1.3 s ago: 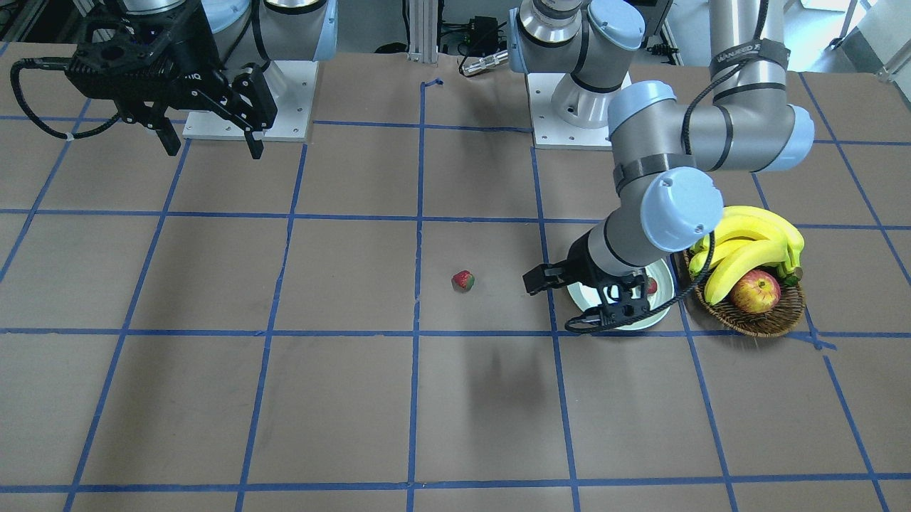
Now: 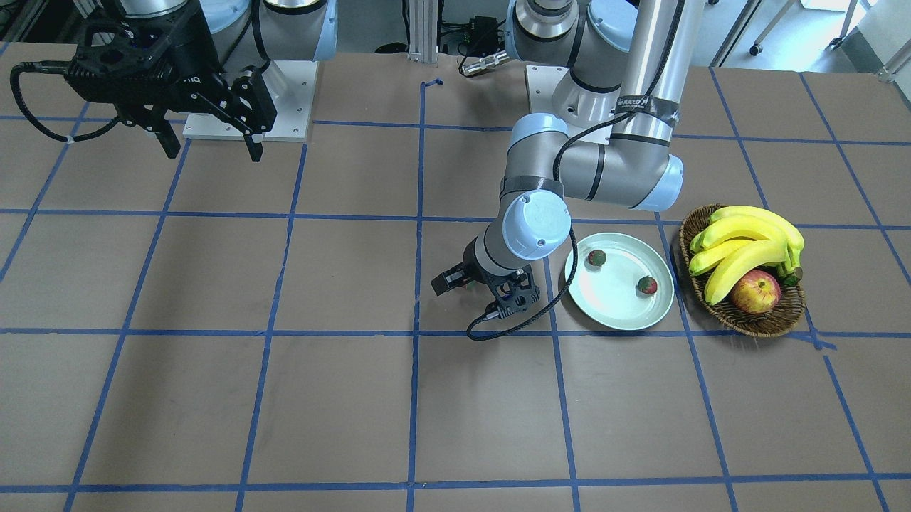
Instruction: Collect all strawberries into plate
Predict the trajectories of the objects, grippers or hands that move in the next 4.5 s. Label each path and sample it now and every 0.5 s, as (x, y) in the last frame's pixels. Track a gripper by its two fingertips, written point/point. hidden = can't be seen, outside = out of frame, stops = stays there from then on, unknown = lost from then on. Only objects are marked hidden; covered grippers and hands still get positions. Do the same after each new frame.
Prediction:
red strawberry: hidden hidden (483, 297) (552, 300) (613, 304) (626, 306) (640, 309) stops
robot's left gripper: (482, 267)/(442, 287) (475, 270)/(446, 285) (473, 282)/(459, 290) (552, 302)/(536, 308) (625, 291)/(609, 296) (625, 278)/(609, 282) (656, 276)/(609, 288) (696, 243)/(639, 256) (692, 196)/(630, 205) (675, 169)/(610, 174)

